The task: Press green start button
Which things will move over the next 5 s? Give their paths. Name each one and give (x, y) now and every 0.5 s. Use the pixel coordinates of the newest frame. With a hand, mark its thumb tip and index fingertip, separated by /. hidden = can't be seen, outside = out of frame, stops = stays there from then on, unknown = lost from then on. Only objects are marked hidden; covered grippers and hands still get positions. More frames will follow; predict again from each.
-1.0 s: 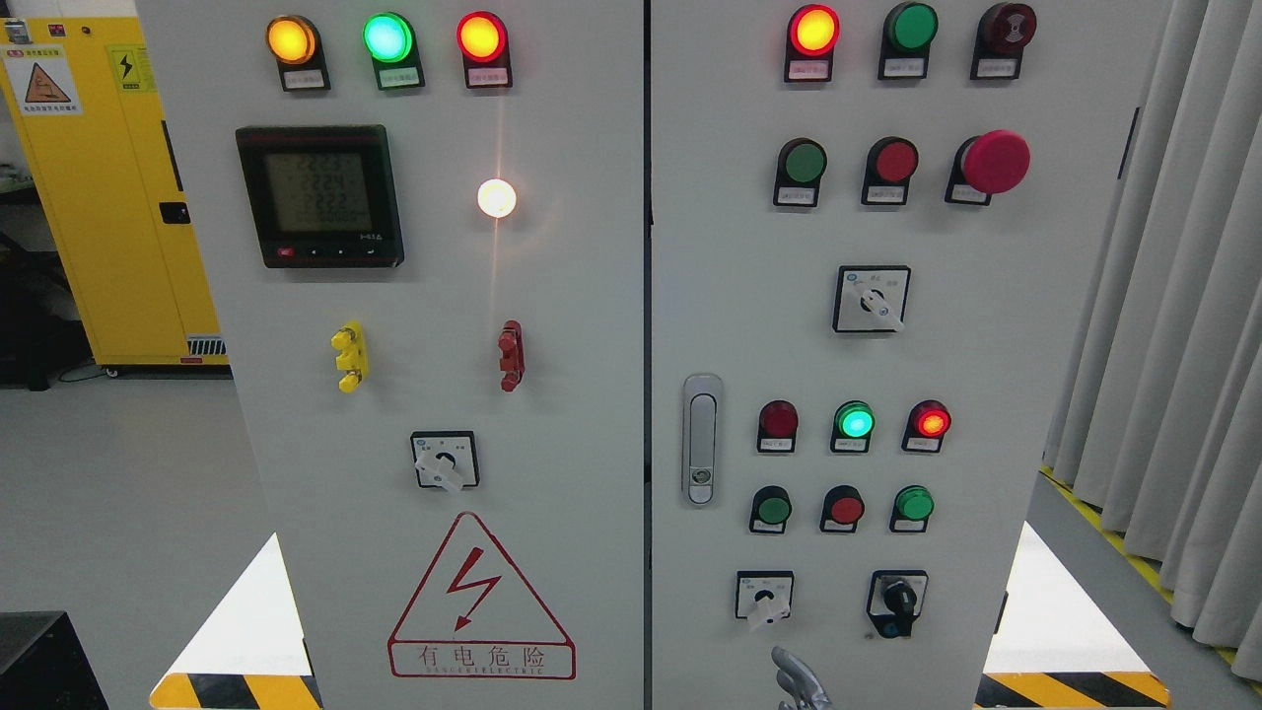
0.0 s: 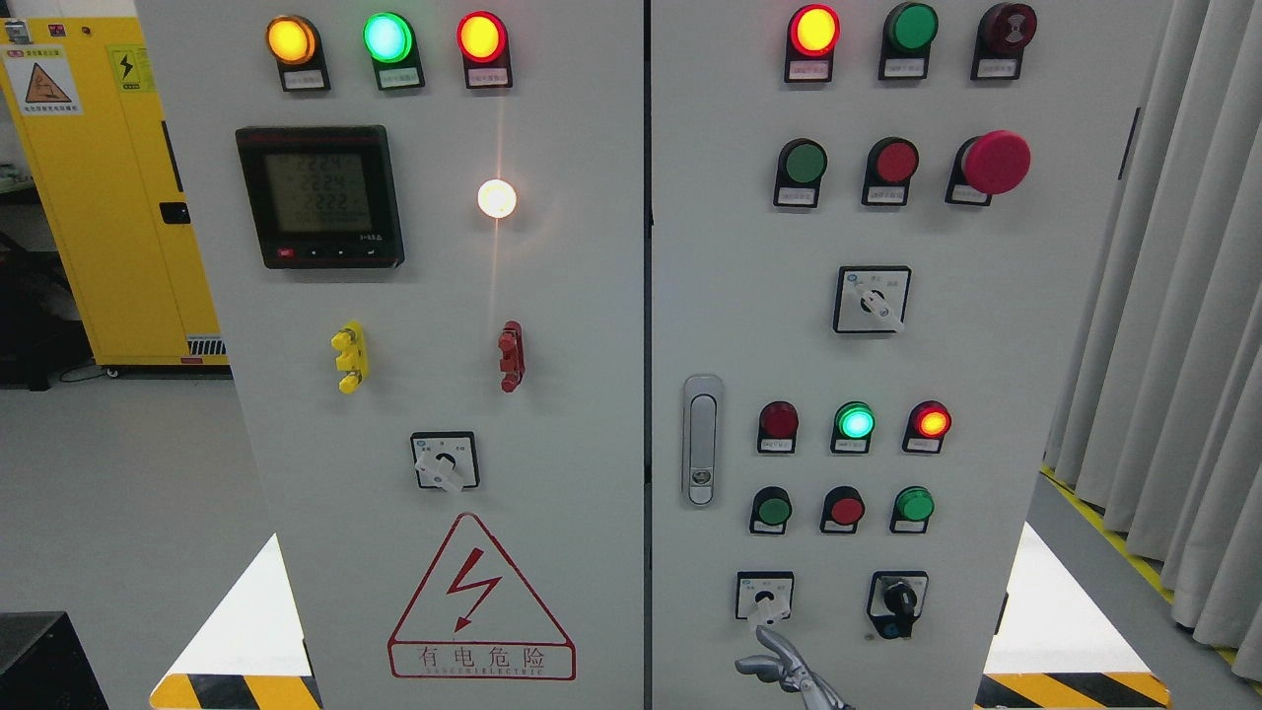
five-fingered robot hand: (765, 708)/(759, 629) (757, 708)/(749, 588) (761, 661)/(759, 544) (769, 629)/(769, 519) (773, 627)/(773, 521) (779, 620)/(779, 515) (780, 617)/(780, 511) (772, 618)/(778, 506) (765, 634)/(787, 514) (793, 667)/(817, 541) (820, 700)/(848, 568)

